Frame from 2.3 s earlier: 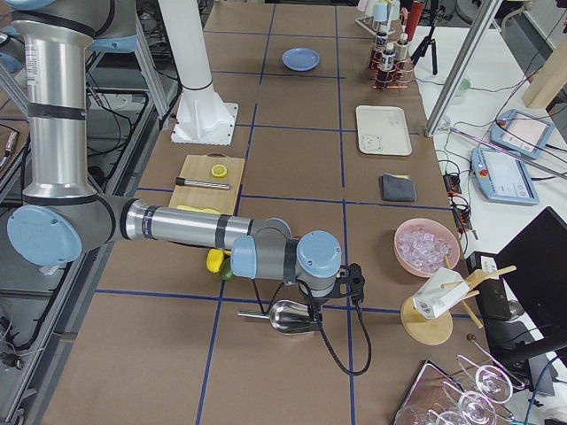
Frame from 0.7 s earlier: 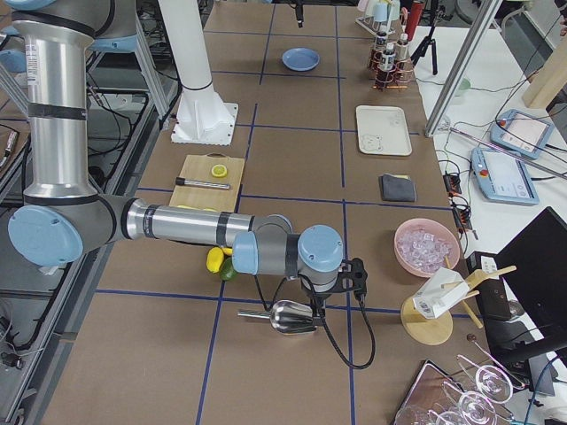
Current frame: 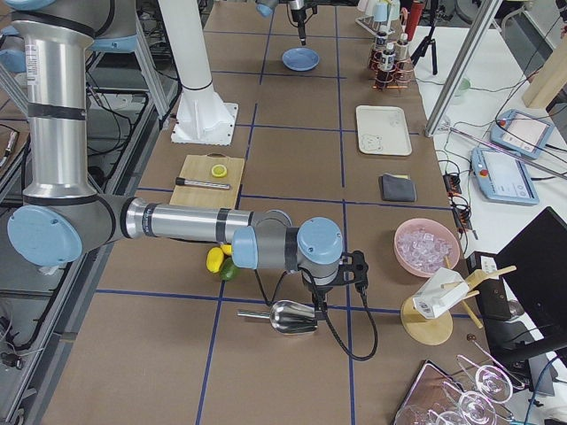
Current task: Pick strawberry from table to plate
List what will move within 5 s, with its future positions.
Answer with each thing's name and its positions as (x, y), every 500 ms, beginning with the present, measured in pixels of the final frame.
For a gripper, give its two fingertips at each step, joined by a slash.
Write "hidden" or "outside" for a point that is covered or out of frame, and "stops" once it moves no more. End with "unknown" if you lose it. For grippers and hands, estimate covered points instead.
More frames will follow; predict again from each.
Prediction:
blue plate: (300, 59) (300, 59) (300, 59) (300, 59) (300, 59) (301, 60) (313, 54) (320, 62) (322, 83) (319, 99) (311, 110)
robot's left gripper: (303, 40)/(302, 47) (304, 47)/(303, 53) (303, 50)/(303, 54) (303, 51)/(303, 54) (303, 51)/(302, 54) (302, 53)/(302, 54) (307, 46)/(307, 46) (333, 38)/(333, 38) (327, 65)/(327, 65) (299, 102)/(300, 102) (291, 109)/(292, 110)
robot's right gripper: (317, 278)/(320, 311) (319, 277)/(322, 310) (320, 276)/(322, 309) (320, 276)/(322, 309) (320, 276)/(322, 309) (320, 275)/(323, 309) (321, 273)/(325, 306) (329, 268)/(334, 300) (330, 266)/(335, 299) (330, 266)/(335, 299) (330, 258)/(334, 290)

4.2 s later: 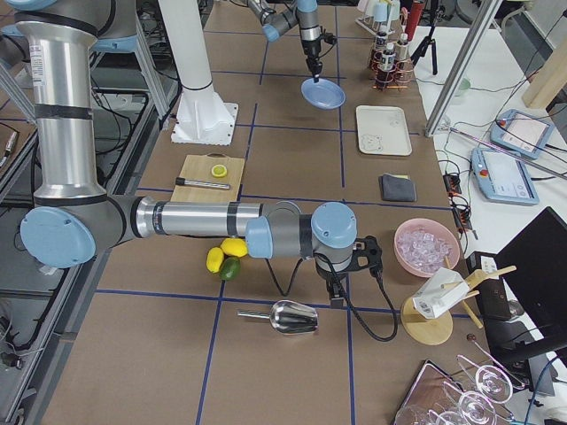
blue plate: (323, 93) (315, 104) (308, 115) (300, 126) stops
robot's left gripper: (313, 85)/(313, 86) (293, 108)/(293, 109) (290, 107)/(294, 110) (299, 91)/(306, 97) (314, 65)/(320, 73) (318, 60)/(323, 67) stops
robot's right gripper: (330, 267)/(335, 300) (330, 262)/(335, 294) (330, 255)/(334, 288) (329, 231)/(332, 261) (320, 218)/(321, 243) (306, 220)/(306, 243) (302, 226)/(302, 249) (301, 229)/(301, 248) stops

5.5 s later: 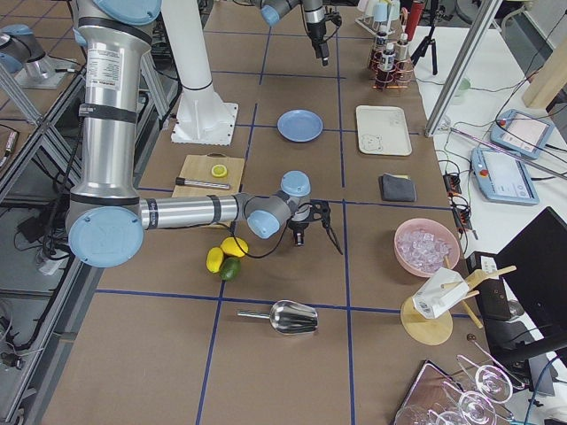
small red strawberry: (298, 240) (312, 200) (327, 160) (326, 137) (317, 123) (310, 124) (303, 125) (300, 126) (300, 126) hidden hidden
robot's left gripper: (318, 60)/(324, 67) (319, 59)/(324, 66) (327, 50)/(330, 59) (334, 34)/(333, 45) (333, 19)/(330, 30) (333, 12)/(329, 23) stops
robot's right gripper: (299, 236)/(300, 245) (309, 219)/(310, 227) (333, 165)/(333, 172) (327, 128)/(327, 134) (318, 121)/(318, 126) (307, 120)/(308, 125) (302, 123)/(303, 127) (302, 123)/(302, 129) (308, 113)/(309, 126) (331, 130)/(334, 145) (340, 178)/(347, 197)

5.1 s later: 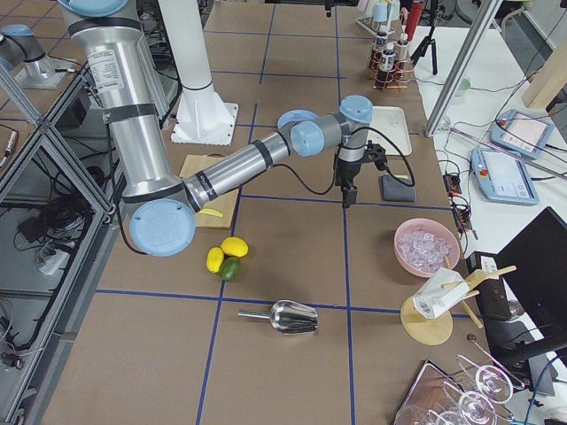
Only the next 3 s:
robot's left gripper: (330, 9)/(327, 18) (329, 0)/(325, 9) outside/(318, 7) outside/(316, 7) outside/(313, 5) outside outside
robot's right gripper: (338, 187)/(345, 208) (326, 233)/(331, 262) (322, 271)/(324, 303) (322, 283)/(325, 316) (324, 284)/(326, 317) (326, 278)/(330, 311) (327, 276)/(330, 310)

